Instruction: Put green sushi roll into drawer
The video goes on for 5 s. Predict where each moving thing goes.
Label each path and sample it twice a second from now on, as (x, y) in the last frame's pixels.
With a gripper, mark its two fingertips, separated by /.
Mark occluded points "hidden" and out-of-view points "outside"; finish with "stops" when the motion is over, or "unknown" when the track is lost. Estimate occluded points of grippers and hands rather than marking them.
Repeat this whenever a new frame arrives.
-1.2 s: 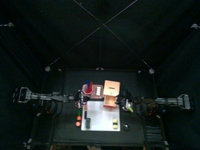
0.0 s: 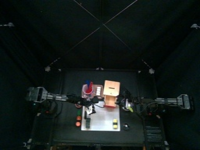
dark green sushi roll: (88, 123) (88, 123) (88, 123) (88, 123) (88, 123) (88, 123) (88, 123) (90, 112) (99, 102) (105, 101) (110, 101)
robot's left gripper: (95, 108)/(96, 114) (89, 110)/(93, 115) (85, 117)/(90, 121) (86, 120)/(91, 124) (85, 121)/(91, 125) (85, 121)/(91, 125) (86, 122)/(91, 125) (92, 108)/(95, 114) (102, 97)/(102, 103) (111, 96)/(109, 102) (113, 98)/(112, 104)
robot's right gripper: (116, 103)/(117, 97) (116, 104)/(117, 97) (116, 104)/(117, 98) (116, 104)/(118, 98) (117, 104)/(118, 98) (117, 104)/(118, 98) (117, 104)/(118, 98) (117, 104)/(119, 98) (120, 103)/(122, 98) (121, 104)/(124, 99) (121, 104)/(124, 99)

